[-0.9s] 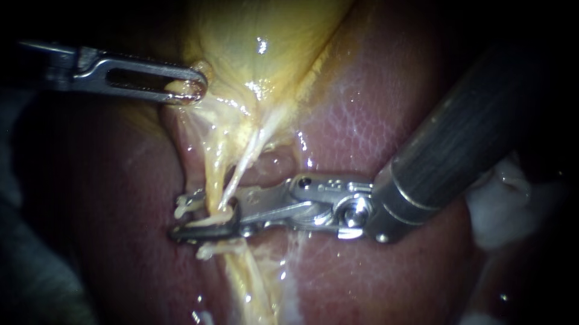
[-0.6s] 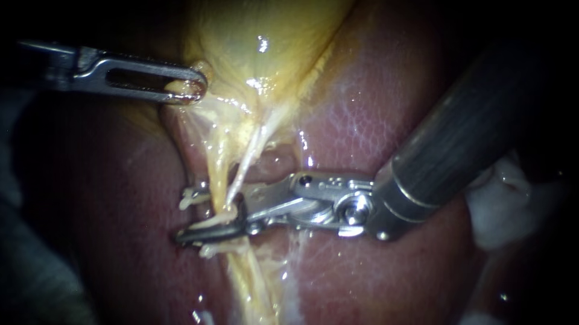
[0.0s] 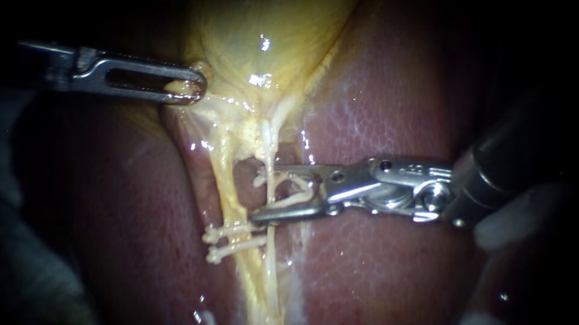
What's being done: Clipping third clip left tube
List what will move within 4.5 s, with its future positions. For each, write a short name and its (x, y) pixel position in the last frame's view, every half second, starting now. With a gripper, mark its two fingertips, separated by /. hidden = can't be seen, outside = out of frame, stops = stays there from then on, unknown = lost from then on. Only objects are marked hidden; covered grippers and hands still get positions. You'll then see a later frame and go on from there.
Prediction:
white plastic surgical clip: (284, 190) (322, 188) (322, 201) (297, 203) (272, 204) (250, 203) (228, 202) (216, 196) (215, 195) (215, 189)
right gripper: (260, 169)/(251, 218) (296, 168)/(289, 216) (291, 180)/(289, 234) (267, 184)/(263, 233) (243, 187)/(238, 232) (218, 188)/(216, 231) (194, 188)/(194, 230) (181, 182)/(182, 222) (179, 183)/(179, 217) (180, 182)/(179, 198)

